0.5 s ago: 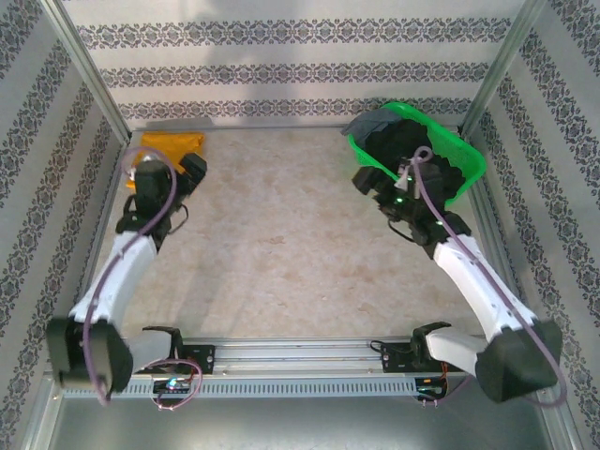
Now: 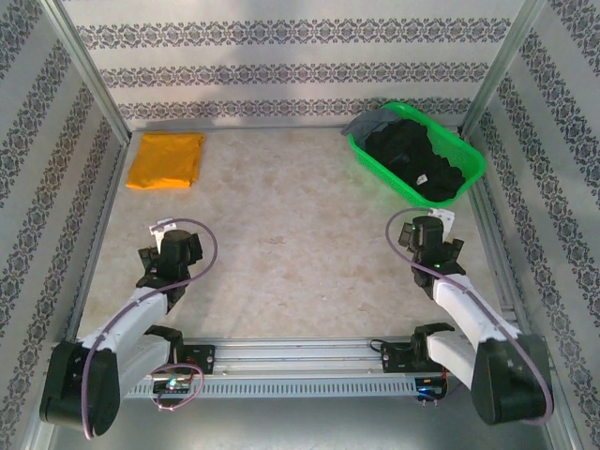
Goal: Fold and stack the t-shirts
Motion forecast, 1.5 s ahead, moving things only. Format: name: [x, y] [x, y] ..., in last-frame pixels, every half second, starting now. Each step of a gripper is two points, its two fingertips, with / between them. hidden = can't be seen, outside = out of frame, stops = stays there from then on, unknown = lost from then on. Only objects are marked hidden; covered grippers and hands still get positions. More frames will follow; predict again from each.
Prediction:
robot's left gripper: [152, 246]/[187, 237] [158, 221]/[191, 214] [167, 208]/[199, 204] [168, 209]/[200, 205]
robot's right gripper: [415, 227]/[448, 239] [400, 205]/[432, 210] stops

